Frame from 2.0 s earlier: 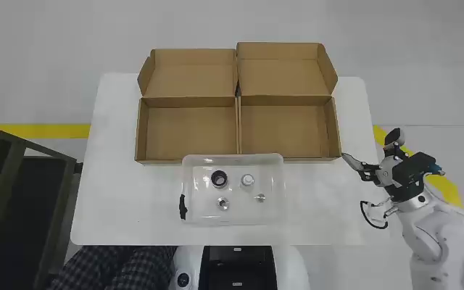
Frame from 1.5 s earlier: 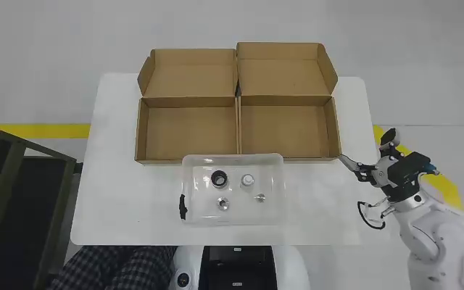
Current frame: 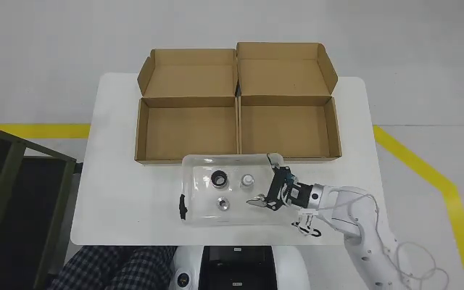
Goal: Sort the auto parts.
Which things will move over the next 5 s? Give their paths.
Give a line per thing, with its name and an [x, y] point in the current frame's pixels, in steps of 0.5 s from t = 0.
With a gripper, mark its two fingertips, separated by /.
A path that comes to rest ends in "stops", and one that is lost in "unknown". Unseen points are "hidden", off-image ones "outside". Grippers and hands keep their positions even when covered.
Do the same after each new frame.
white spray bottle: [247, 181] [247, 181] [247, 181] [247, 181] [246, 178] [245, 169] [254, 144] [267, 130] [276, 124] [269, 119] [256, 117]
robot's right gripper: [247, 206]/[263, 158] [242, 206]/[257, 160] [240, 198]/[251, 166] [241, 188]/[245, 175] [241, 186]/[246, 172] [240, 178]/[245, 161] [250, 153]/[256, 134] [262, 140]/[270, 119] [275, 132]/[284, 110] [264, 129]/[272, 109] [248, 122]/[256, 108]

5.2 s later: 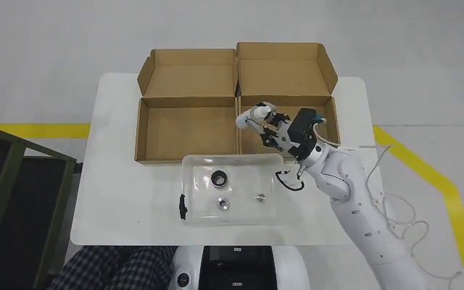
white spray bottle: [252, 117] [255, 118] [256, 120] [256, 123] stops
robot's right gripper: [246, 120]/[255, 108] [249, 119]/[257, 109] [250, 120]/[258, 111] [249, 123]/[256, 115] [245, 130]/[258, 115] [246, 125]/[267, 100] [247, 144]/[269, 101] [251, 186]/[265, 131] [259, 202]/[264, 151] [259, 210]/[260, 161] [260, 211]/[258, 170]

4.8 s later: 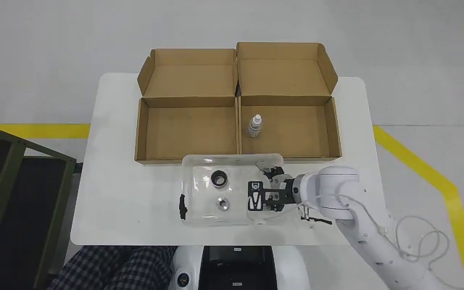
small yellowish part with metal end: hidden hidden hidden hidden [242, 181] [241, 159] [256, 139] [276, 122] [283, 115] [276, 119] [271, 121]
robot's right gripper: [260, 213]/[259, 165] [261, 208]/[260, 174] [261, 206]/[259, 183] [257, 198]/[256, 192] [244, 190]/[244, 184] [238, 163]/[240, 156] [255, 134]/[258, 126] [274, 124]/[278, 115] [281, 122]/[286, 112] [273, 125]/[277, 116] [267, 126]/[271, 118]

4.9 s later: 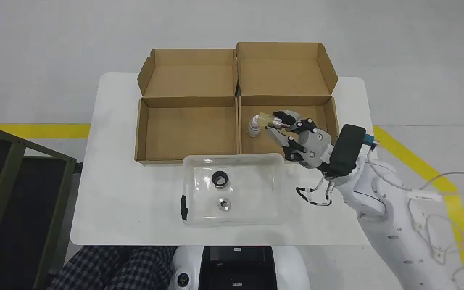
small yellowish part with metal end: [270, 121] [276, 121] [279, 123] [278, 127] [275, 131] [271, 135] [268, 139] [266, 143] stops
robot's right gripper: [267, 126]/[271, 118] [274, 123]/[278, 117] [274, 124]/[278, 120] [273, 131]/[276, 127] [271, 134]/[274, 129] [265, 138]/[273, 125] [263, 133]/[273, 116] [259, 144]/[269, 122] [241, 184]/[248, 153] [231, 205]/[233, 176] [229, 211]/[230, 184]

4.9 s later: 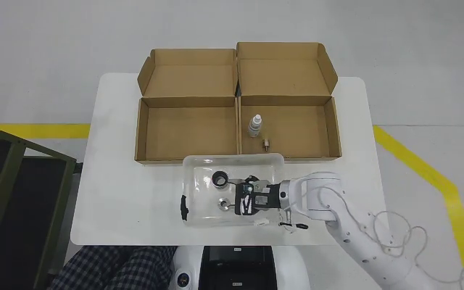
silver metal bushing: [224, 204] [224, 204] [224, 204] [224, 204] [223, 203] [225, 195] [229, 182] [231, 172] [235, 168] [239, 161] [233, 151]
robot's right gripper: [229, 210]/[230, 182] [228, 216]/[228, 189] [224, 216]/[224, 191] [222, 214]/[222, 196] [220, 212]/[219, 198] [221, 206]/[221, 191] [225, 192]/[225, 175] [228, 179]/[230, 160] [226, 181]/[229, 161] [233, 172]/[235, 153] [227, 160]/[230, 144]

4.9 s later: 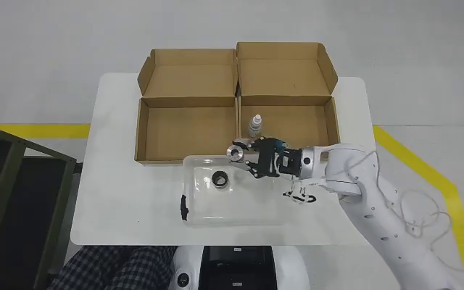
silver metal bushing: [235, 154] [226, 140] [221, 134] [222, 140] stops
robot's right gripper: [229, 163]/[232, 146] [219, 146]/[222, 131] [214, 138]/[218, 125] [215, 133]/[216, 132] [211, 128]/[211, 127] [214, 160]/[216, 147] [221, 190]/[223, 157] [223, 207]/[224, 162] [223, 206]/[223, 163] [221, 202]/[222, 162] [216, 199]/[217, 165]

